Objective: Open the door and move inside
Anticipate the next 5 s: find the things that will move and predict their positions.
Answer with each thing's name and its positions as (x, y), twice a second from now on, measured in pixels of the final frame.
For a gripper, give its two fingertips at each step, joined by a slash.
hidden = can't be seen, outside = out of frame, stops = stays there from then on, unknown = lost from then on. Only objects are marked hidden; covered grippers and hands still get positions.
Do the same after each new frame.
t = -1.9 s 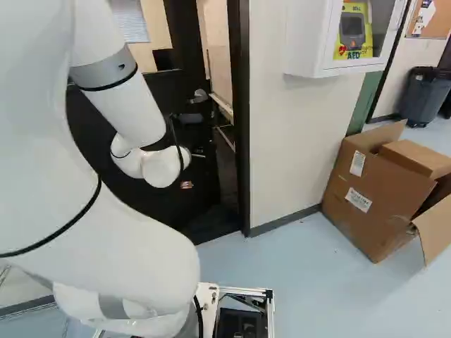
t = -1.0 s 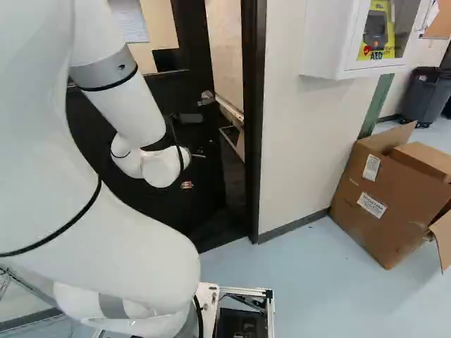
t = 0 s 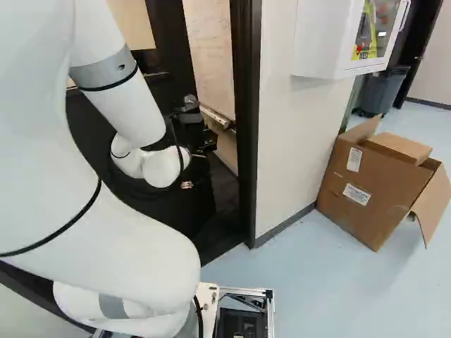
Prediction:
dark door with window: (118, 136) (120, 140) (121, 143) (121, 143) (121, 143) (121, 143) (121, 143) (121, 143) (119, 142) (115, 141) (110, 140)
black two-finger gripper: (190, 123)/(214, 142) (190, 123)/(214, 142) (190, 123)/(214, 142) (190, 123)/(214, 142) (186, 122)/(210, 141) (182, 121)/(205, 140) (177, 121)/(200, 140) (171, 121)/(195, 140) (166, 121)/(189, 141) (158, 121)/(181, 140) (150, 120)/(172, 140)

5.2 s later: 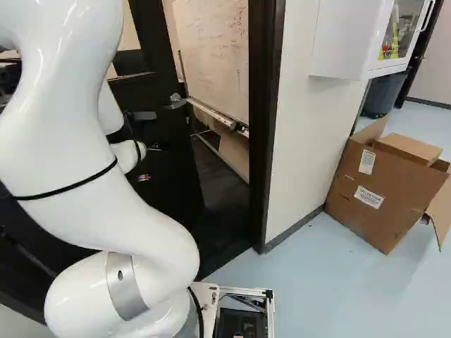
dark door with window: (108, 140) (102, 139) (96, 139) (90, 139) (83, 139) (74, 140) (65, 141) (56, 142) (52, 143) (49, 144) (47, 144)
black two-finger gripper: (146, 120)/(168, 139) (137, 120)/(159, 139) (127, 120)/(149, 139) (117, 121)/(139, 139) (107, 121)/(129, 139) (95, 122)/(117, 139) (83, 123)/(105, 140) (74, 125)/(96, 142) (70, 125)/(92, 142) (71, 125)/(93, 142) (76, 124)/(98, 141)

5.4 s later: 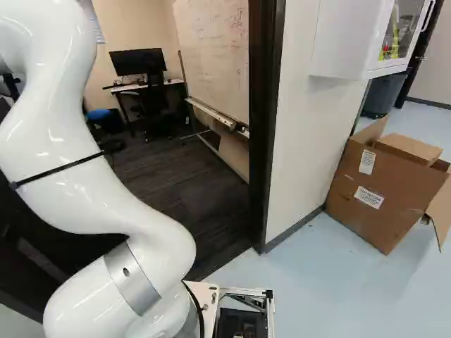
black two-finger gripper: (81, 123)/(103, 140) (90, 122)/(112, 140) (102, 121)/(124, 140) (127, 120)/(150, 139) (151, 121)/(175, 141) (173, 127)/(199, 147) (191, 133)/(219, 153) (196, 138)/(226, 159) stops

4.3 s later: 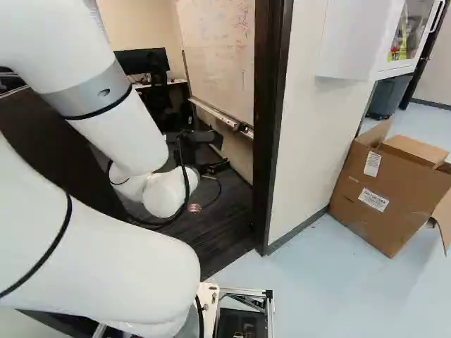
dark door with window: (48, 145) (51, 146) (57, 150) (62, 156) (66, 164) (69, 174) (71, 185) (71, 199) (65, 211) (55, 225) (43, 239)

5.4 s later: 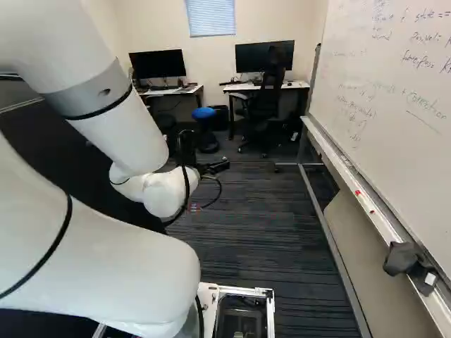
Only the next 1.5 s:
dark door with window: (33, 251) (20, 269) (8, 288) (2, 310)

